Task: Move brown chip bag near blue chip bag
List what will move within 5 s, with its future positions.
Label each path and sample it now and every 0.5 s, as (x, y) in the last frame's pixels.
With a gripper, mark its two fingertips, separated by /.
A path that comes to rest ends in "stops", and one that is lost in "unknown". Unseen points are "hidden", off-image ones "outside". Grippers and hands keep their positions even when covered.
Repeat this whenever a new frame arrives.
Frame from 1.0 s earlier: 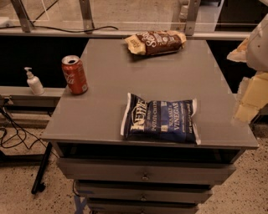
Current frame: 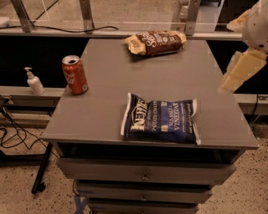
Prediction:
brown chip bag: (156, 43) (156, 43) (156, 43) (156, 43) (156, 43) (156, 43) (156, 43) (155, 42) (155, 42) (158, 43) (162, 44)
robot gripper: (222, 92)/(228, 27) (206, 64)/(216, 4) (196, 49)/(206, 0) (193, 50)/(205, 0) (173, 54)/(190, 13) (153, 58)/(173, 28) (144, 55)/(161, 31) (145, 56)/(159, 33) (149, 53)/(158, 37) (160, 46)/(166, 36) (171, 39)/(175, 34)

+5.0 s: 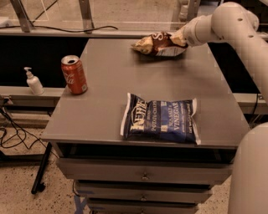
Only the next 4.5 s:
brown chip bag: (162, 44) (168, 48) (179, 59) (187, 70) (190, 77) (182, 81) (173, 85) (169, 88) stops
robot gripper: (171, 39)/(175, 34) (178, 40)/(181, 35) (188, 50)/(191, 45) (195, 61)/(198, 56) (196, 67)/(200, 62) (189, 72)/(192, 67) (178, 76)/(182, 71) (162, 89)/(178, 75) (154, 99)/(181, 76) (172, 98)/(199, 76)

